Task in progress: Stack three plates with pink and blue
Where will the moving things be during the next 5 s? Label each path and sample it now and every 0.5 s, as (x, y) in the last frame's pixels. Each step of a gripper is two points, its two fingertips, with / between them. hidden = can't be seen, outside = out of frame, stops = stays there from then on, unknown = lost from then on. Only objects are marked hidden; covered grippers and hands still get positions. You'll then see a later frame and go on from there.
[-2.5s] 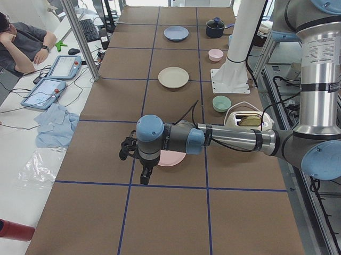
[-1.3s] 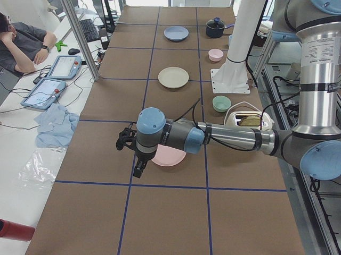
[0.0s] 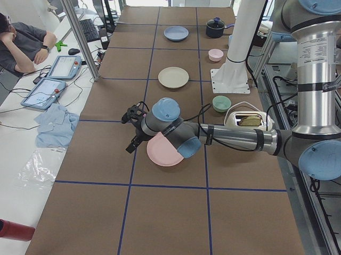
pink plate: (166, 149) (166, 149) (166, 149) (166, 147) (167, 145) (167, 130) (167, 111) (166, 91) (165, 73) (169, 75) (171, 76)
robot's left gripper: (130, 149)/(141, 135) (147, 160)/(154, 146) (157, 169)/(161, 154) (161, 166)/(163, 158) (162, 162)/(162, 161) (162, 148)/(162, 147) (160, 122)/(160, 121) (158, 93)/(158, 93) (165, 82)/(165, 82) (168, 83)/(168, 83) (169, 83)/(169, 83)
robot's right gripper: (166, 2)/outside (164, 8)/(163, 4) stops

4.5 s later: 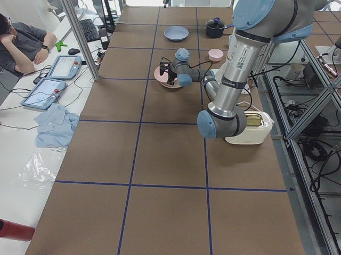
blue plate: (176, 33) (176, 33) (176, 33) (176, 33) (176, 33) (176, 33) (176, 33) (176, 34) (176, 34) (174, 36) (167, 41)
robot's left gripper: (168, 83)/(168, 83) (169, 83)/(169, 83) (172, 84)/(172, 83) (173, 86)/(173, 78) (169, 91)/(173, 80) (146, 104)/(156, 94) (138, 110)/(149, 102) stops
robot's right gripper: (164, 9)/(163, 5) (164, 9)/(163, 5) (165, 9)/(163, 5) (165, 9)/(163, 5) (167, 14)/(166, 10) (173, 21)/(172, 17) (175, 25)/(174, 21) (176, 28)/(175, 25) (177, 28)/(176, 27) (172, 28)/(172, 28) (162, 31)/(162, 30)

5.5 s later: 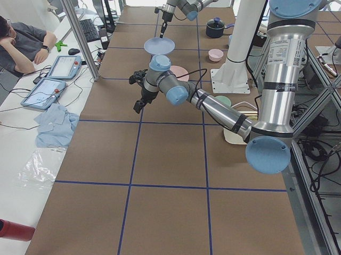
blue plate: (159, 46) (164, 56) (170, 66) (174, 75) stops
robot's left gripper: (138, 112)/(149, 103) (137, 112)/(148, 103) (137, 112)/(148, 103) (137, 112)/(148, 103) (139, 116)/(149, 106) (141, 133)/(149, 122) (139, 150)/(147, 136) (142, 174)/(147, 156) (155, 184)/(157, 164) (163, 183)/(165, 163) (159, 185)/(162, 165)
robot's right gripper: (161, 40)/(161, 40) (171, 57)/(171, 57) (174, 63)/(174, 62) (172, 63)/(173, 59) (160, 48)/(161, 42) (154, 23)/(152, 17) (165, 9)/(162, 3) (174, 4)/outside stops

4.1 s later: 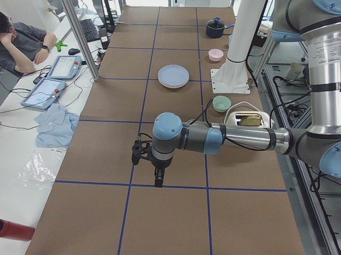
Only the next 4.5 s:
robot's left gripper: (157, 184)/(159, 164) (163, 182)/(164, 162) (159, 186)/(162, 167) (160, 190)/(165, 170) (159, 189)/(164, 170) (159, 189)/(164, 170) (159, 189)/(164, 170) stops

